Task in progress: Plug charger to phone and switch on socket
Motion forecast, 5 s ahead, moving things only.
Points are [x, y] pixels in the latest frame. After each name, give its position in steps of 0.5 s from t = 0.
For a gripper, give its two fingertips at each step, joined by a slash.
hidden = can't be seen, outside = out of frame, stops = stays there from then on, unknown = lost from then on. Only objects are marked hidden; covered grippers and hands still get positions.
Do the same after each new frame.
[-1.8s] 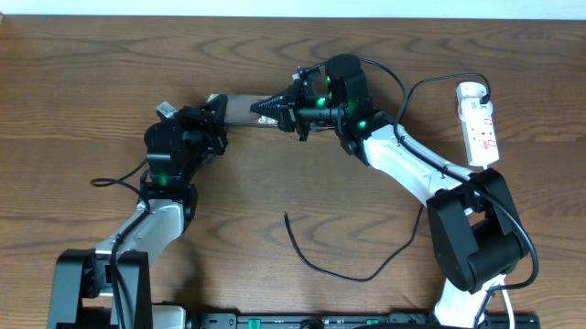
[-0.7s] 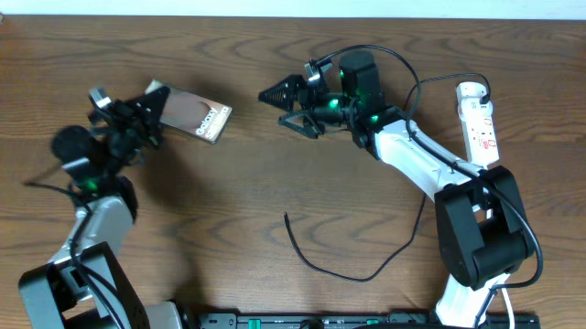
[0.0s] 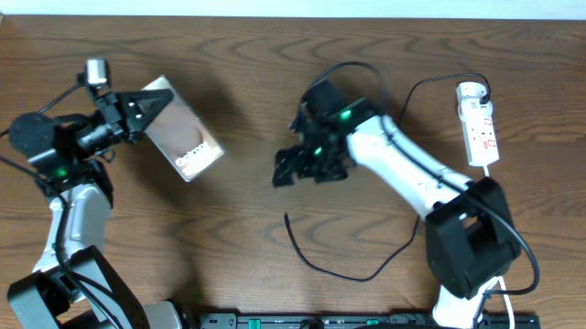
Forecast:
Galaxy phone: [178, 128] [171, 129] [164, 131] [161, 132] [161, 132] [161, 132] [161, 132] [161, 132] [161, 132] [161, 132] [178, 129]
black charger cable: [397, 188] [397, 188] [397, 188] [398, 188] [399, 188] [399, 187] [400, 186] [400, 186] [397, 177] [393, 172] [376, 172]
robot's left gripper: [170, 94]/[170, 94] [151, 97]/[151, 97] [151, 98]/[151, 98] [151, 98]/[151, 98] [151, 98]/[151, 98] [151, 98]/[151, 98] [151, 98]/[151, 98] [151, 98]/[151, 98] [151, 98]/[151, 98] [151, 98]/[151, 98] [180, 97]/[180, 97]
robot's right gripper: [275, 184]/[312, 181] [272, 218]/[311, 209] [282, 234]/[310, 228] [287, 228]/[307, 225] [292, 223]/[307, 222] [296, 223]/[303, 222] [298, 220]/[304, 220] [301, 219]/[301, 219] [300, 195]/[300, 195] [301, 176]/[301, 176] [271, 197]/[271, 197]

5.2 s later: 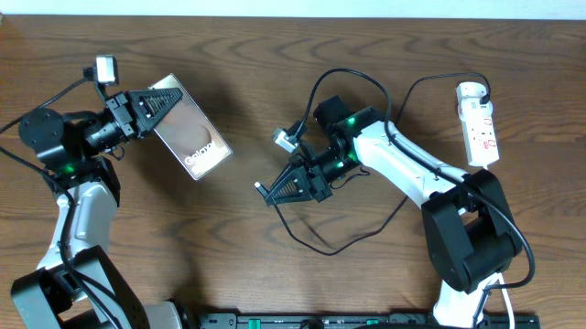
Galaxy phone: [186, 127] [206, 116] [213, 117] [214, 118] stops
black charger cable: [368, 173] [366, 167] [364, 164] stops
robot's left gripper: [180, 93]/[180, 92] [200, 82]/[200, 82] [209, 83]/[209, 83] [209, 84]/[209, 84] [211, 85]/[211, 85] [210, 85]/[211, 85] [210, 84]/[210, 84] [210, 84]/[210, 84] [211, 85]/[211, 85] [214, 86]/[214, 86] [217, 84]/[217, 84]
robot's right gripper: [267, 200]/[267, 200] [261, 189]/[261, 189] [258, 184]/[258, 184] [257, 181]/[257, 181] [256, 179]/[256, 179] stops

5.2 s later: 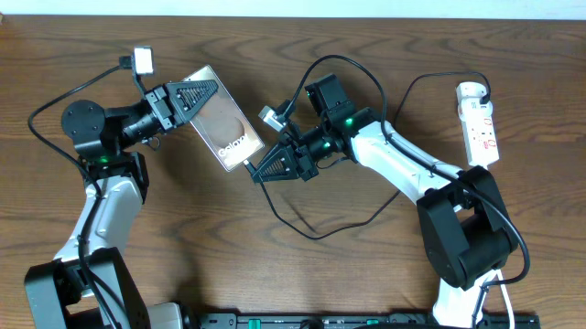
robot's left gripper: [217, 85]/[217, 85] [217, 85]/[217, 85] [217, 85]/[217, 85] [217, 80]/[217, 80] [205, 77]/[205, 77] [209, 78]/[209, 78] [209, 78]/[209, 78] [211, 78]/[212, 78] [212, 78]/[212, 78] stops
robot's right gripper: [254, 177]/[254, 177] [257, 173]/[257, 173] [258, 172]/[258, 172] [260, 170]/[260, 170] [262, 168]/[262, 168] stops

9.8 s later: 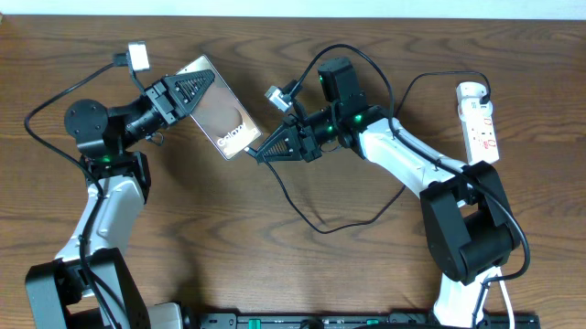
Galaxy phone: [216, 107] [216, 104] [218, 102] [218, 101] [176, 101] [163, 109] [164, 112] [165, 114] stops
black charger cable: [367, 155] [368, 153] [370, 150] [371, 149] [371, 150] [391, 164] [408, 172] [413, 178] [411, 182] [406, 184] [385, 165]
robot's left gripper: [213, 74]/[213, 74] [211, 70]/[211, 69] [216, 64]/[216, 64] [219, 65]/[220, 65] [169, 66]/[169, 65] [157, 75]/[157, 74] [161, 78]/[161, 78] [162, 80]/[163, 80] stops
robot's right gripper: [257, 157]/[257, 157] [258, 152]/[258, 152] [257, 146]/[257, 146] [258, 145]/[258, 145] [257, 146]/[257, 146] [298, 160]/[298, 160] [354, 185]/[354, 185] [351, 203]/[351, 203] [346, 214]/[346, 214] [332, 224]/[332, 224] [295, 187]/[295, 187]

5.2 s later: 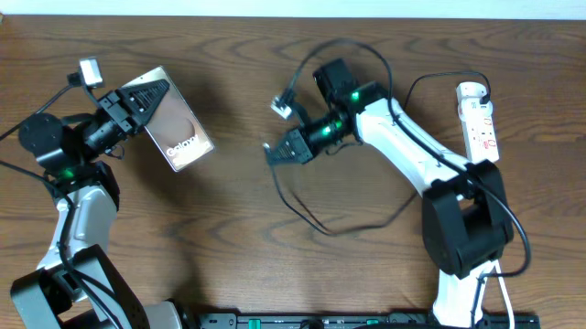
Galaxy phone: [168, 118] [191, 122] [191, 122] [193, 121] [200, 119] [200, 118] [200, 116] [198, 115] [197, 114] stops
black charger cable: [375, 155] [344, 156] [341, 158] [341, 159] [342, 157] stops
robot's left gripper: [167, 83]/[168, 83] [195, 87]/[195, 87] [194, 86]/[194, 86] [201, 85]/[201, 85] [206, 84]/[206, 83] [206, 83]/[206, 82] [204, 81]/[204, 80] [203, 78]/[203, 78] [203, 78]/[203, 78] stops
robot's right gripper: [267, 160]/[267, 160] [232, 181]/[232, 181] [228, 187]/[228, 187] [227, 186]/[227, 186] [232, 180]/[232, 180] [231, 179]/[231, 179] [230, 178]/[230, 178] [229, 176]/[229, 176] [229, 176]/[229, 176] [228, 173]/[228, 173] [229, 169]/[229, 169]

